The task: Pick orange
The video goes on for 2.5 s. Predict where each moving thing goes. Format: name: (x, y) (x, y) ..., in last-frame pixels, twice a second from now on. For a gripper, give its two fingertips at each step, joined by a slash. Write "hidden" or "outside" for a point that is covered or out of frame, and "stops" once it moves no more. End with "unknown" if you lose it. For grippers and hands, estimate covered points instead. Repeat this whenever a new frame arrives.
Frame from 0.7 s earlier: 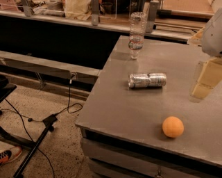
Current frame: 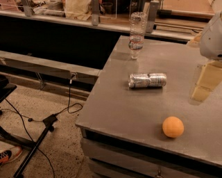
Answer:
robot gripper: (187, 44)/(194, 103) (186, 60)/(198, 122) (181, 81)/(199, 145) (171, 93)/(189, 157) (165, 99)/(182, 162) (164, 113)/(172, 145)

